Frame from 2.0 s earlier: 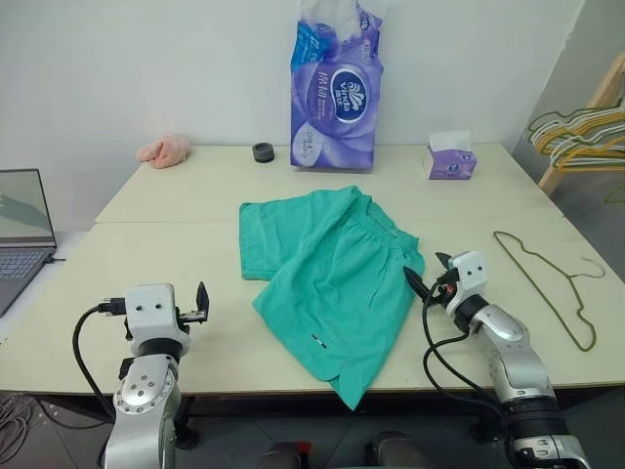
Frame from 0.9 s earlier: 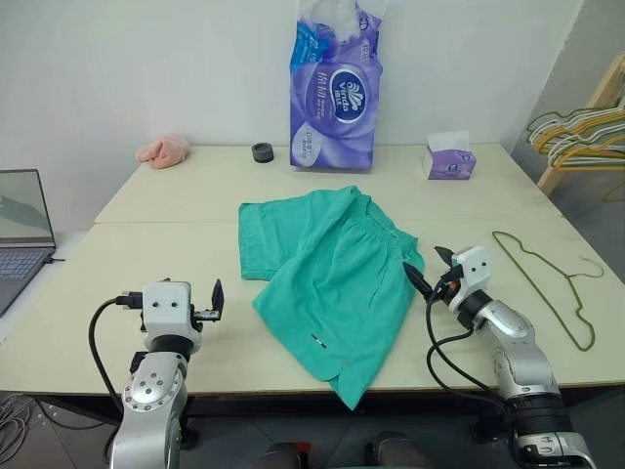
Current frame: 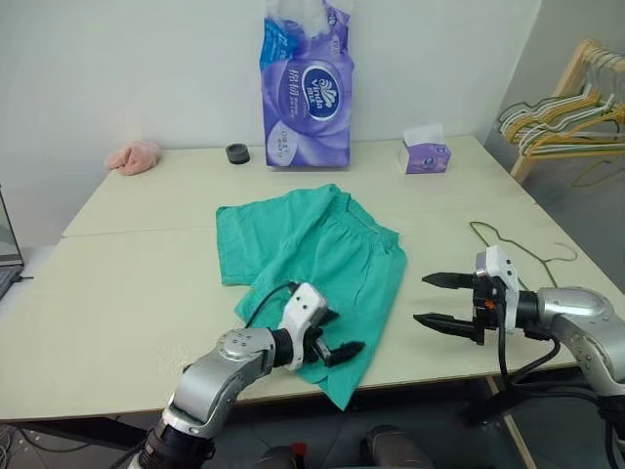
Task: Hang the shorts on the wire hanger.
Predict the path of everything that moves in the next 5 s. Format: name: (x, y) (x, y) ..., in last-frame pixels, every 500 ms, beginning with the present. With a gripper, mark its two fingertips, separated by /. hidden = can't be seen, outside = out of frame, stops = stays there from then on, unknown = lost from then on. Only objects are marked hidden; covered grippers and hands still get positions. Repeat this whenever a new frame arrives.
green shorts: (313, 276) (298, 275) (281, 274) (271, 278) (261, 273) (256, 269) (271, 277) (293, 315) (298, 314) (308, 317) (300, 321)
olive green wire hanger: (527, 271) (521, 268) (515, 265) (519, 266) (513, 265) (513, 264) (514, 264) (509, 263) (518, 267) (525, 271) (525, 270)
left gripper: (339, 315)/(365, 344) (311, 326)/(329, 348) (269, 329)/(280, 341) (235, 326)/(241, 332) (218, 307)/(224, 313) (218, 302)/(225, 307) (251, 327)/(257, 333) (239, 400)/(243, 409) (244, 397)/(248, 406) (254, 394)/(257, 421) (273, 294)/(289, 333)
right gripper: (413, 316)/(422, 278) (397, 310)/(403, 272) (377, 298)/(381, 258) (350, 287)/(347, 247) (330, 289)/(325, 258) (324, 251)/(322, 245) (358, 250)/(356, 245) (382, 344)/(381, 339) (384, 344)/(383, 339) (395, 385)/(384, 357) (405, 298)/(398, 263)

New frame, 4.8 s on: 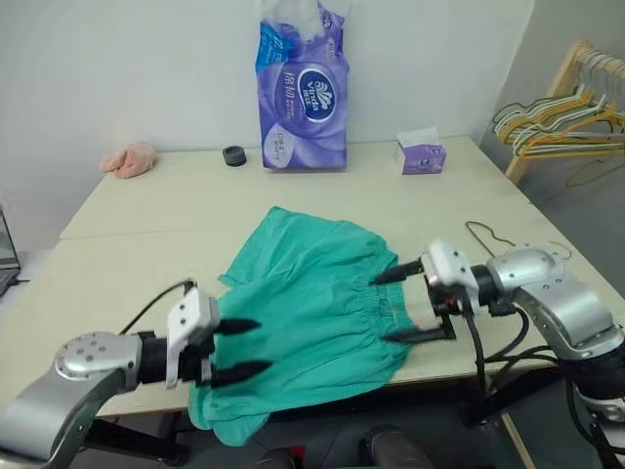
green shorts: (300, 320) (301, 321) (294, 324) (288, 327) (283, 329) stops
olive green wire hanger: (523, 270) (528, 270) (515, 265) (501, 261) (491, 258) (415, 210) (335, 230) (320, 234) (311, 237) (311, 245) (313, 257)
left gripper: (262, 324)/(273, 363) (290, 249)/(313, 287) (302, 252)/(321, 293) (315, 254)/(329, 299) (314, 250)/(328, 293) (254, 202)/(280, 230) (261, 234)/(279, 261) (272, 264)/(283, 282) (278, 283)/(285, 293) (270, 289)/(275, 295) (264, 291)/(268, 297)
right gripper: (380, 338)/(369, 283) (442, 237)/(441, 232) (469, 252)/(474, 241) (496, 267)/(508, 250) (508, 266)/(512, 260) (436, 201)/(440, 196) (358, 208)/(358, 203) (344, 211)/(345, 205) (336, 213)/(337, 206) (359, 233)/(364, 200) (372, 276)/(375, 229)

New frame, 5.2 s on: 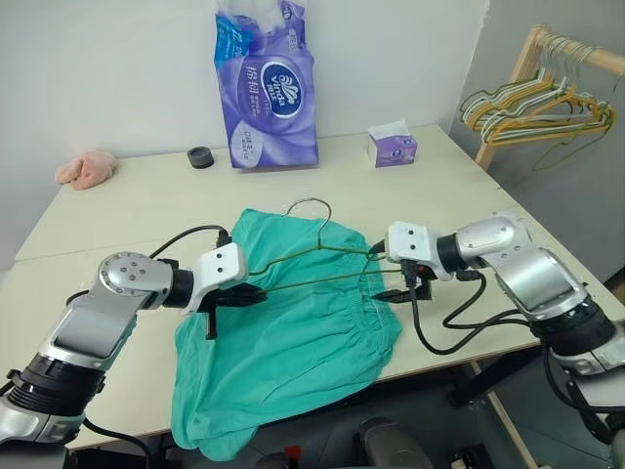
green shorts: (280, 326) (280, 326) (280, 326) (278, 327) (275, 327) (272, 328) (270, 328) (268, 327) (266, 326) (261, 329) (256, 336)
olive green wire hanger: (314, 261) (316, 259) (318, 257) (369, 267) (432, 290) (424, 292) (412, 287) (381, 268) (350, 252) (321, 252) (301, 263)
left gripper: (264, 290)/(268, 297) (267, 280)/(271, 295) (270, 271)/(275, 293) (259, 265)/(267, 290) (250, 278)/(256, 303) (243, 273)/(249, 297) (239, 271)/(246, 295) (235, 235)/(249, 262) (230, 190)/(252, 222) (248, 196)/(261, 237) (263, 227)/(263, 270)
right gripper: (371, 297)/(369, 251) (370, 290)/(369, 264) (368, 283)/(369, 278) (406, 312)/(409, 306) (451, 350)/(454, 345) (441, 353)/(444, 348) (427, 348)/(430, 343) (401, 323)/(403, 319) (379, 300)/(381, 296) (365, 293)/(367, 288) (358, 294)/(360, 288)

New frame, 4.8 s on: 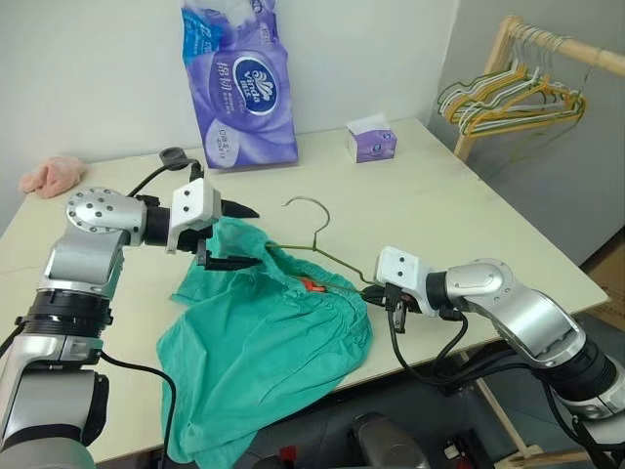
green shorts: (257, 335) (254, 336) (255, 338) (254, 340) (253, 339) (255, 337) (260, 334) (272, 332) (279, 332) stops
olive green wire hanger: (305, 263) (295, 264) (295, 273) (293, 278) (290, 274) (289, 268) (283, 263) (277, 269) (272, 274) (266, 280) (269, 279)
left gripper: (261, 216)/(264, 261) (266, 243)/(263, 283) (261, 268)/(263, 283) (257, 280)/(260, 285) (253, 277)/(256, 282) (252, 273)/(255, 277) (248, 273)/(252, 277) (240, 280)/(244, 284) (234, 283)/(238, 287) (223, 283)/(227, 287) (229, 286)/(233, 290)
right gripper: (359, 296)/(361, 290) (355, 291)/(357, 284) (359, 297)/(360, 285) (396, 306)/(401, 276) (378, 328)/(394, 291) (347, 330)/(364, 309) (359, 308)/(365, 300) (375, 307)/(378, 300) (387, 308)/(390, 301) (381, 308)/(384, 302) (382, 313)/(384, 308)

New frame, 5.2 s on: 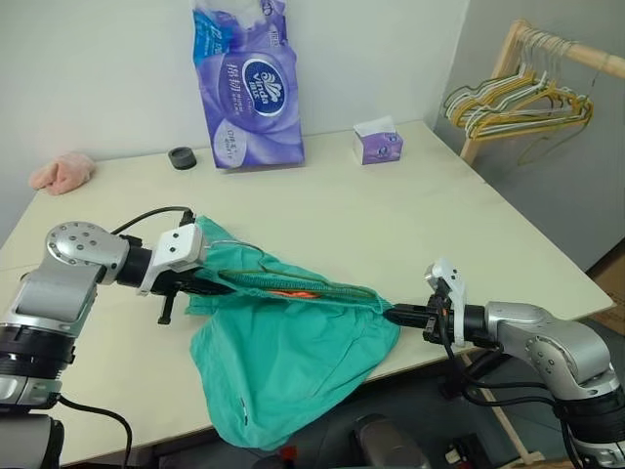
green shorts: (284, 331) (285, 330) (286, 328) (289, 330) (292, 332) (291, 335) (291, 336) (296, 335) (309, 333) (320, 333) (324, 336)
olive green wire hanger: (270, 278) (271, 281) (282, 279) (291, 283) (298, 286) (301, 290) (304, 294) (306, 287) (311, 274) (316, 273) (326, 268)
left gripper: (231, 287)/(235, 291) (227, 288)/(230, 292) (231, 287)/(235, 291) (243, 289)/(246, 293) (250, 290)/(254, 294) (252, 293)/(255, 297) (253, 298)/(256, 302) (252, 285)/(257, 296) (243, 254)/(253, 280) (245, 257)/(262, 290) (253, 266)/(258, 271)
right gripper: (382, 315)/(385, 310) (385, 316)/(388, 311) (366, 290)/(369, 285) (358, 302)/(367, 284) (359, 322)/(377, 286) (350, 324)/(367, 287) (343, 319)/(353, 295) (346, 310)/(350, 304) (357, 305)/(360, 301) (365, 306)/(368, 302) (372, 310)/(375, 306)

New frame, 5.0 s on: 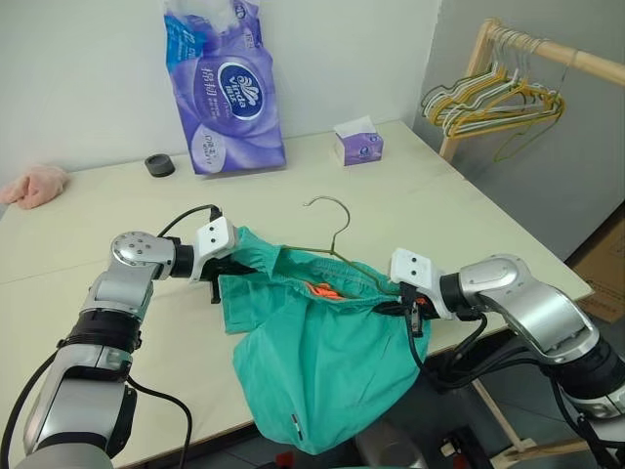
green shorts: (324, 336) (333, 340) (337, 341) (334, 339) (332, 335) (390, 319) (488, 299) (565, 269) (615, 227) (617, 244) (613, 242)
olive green wire hanger: (326, 268) (333, 273) (337, 274) (333, 269) (333, 262) (421, 256) (560, 254) (623, 246) hidden hidden hidden
left gripper: (253, 266)/(258, 271) (249, 268)/(254, 273) (247, 265)/(255, 274) (245, 256)/(261, 276) (223, 235)/(241, 255) (271, 224)/(288, 244) (377, 222)/(389, 251) (450, 196)/(466, 230) (485, 161)/(507, 193) (526, 147)/(550, 179) (541, 142)/(563, 173)
right gripper: (372, 310)/(375, 306) (380, 319)/(383, 315) (385, 320)/(388, 316) (381, 315)/(384, 311) (377, 312)/(380, 308) (441, 313)/(444, 309) (545, 316)/(547, 312) (603, 311)/(606, 306) outside outside outside

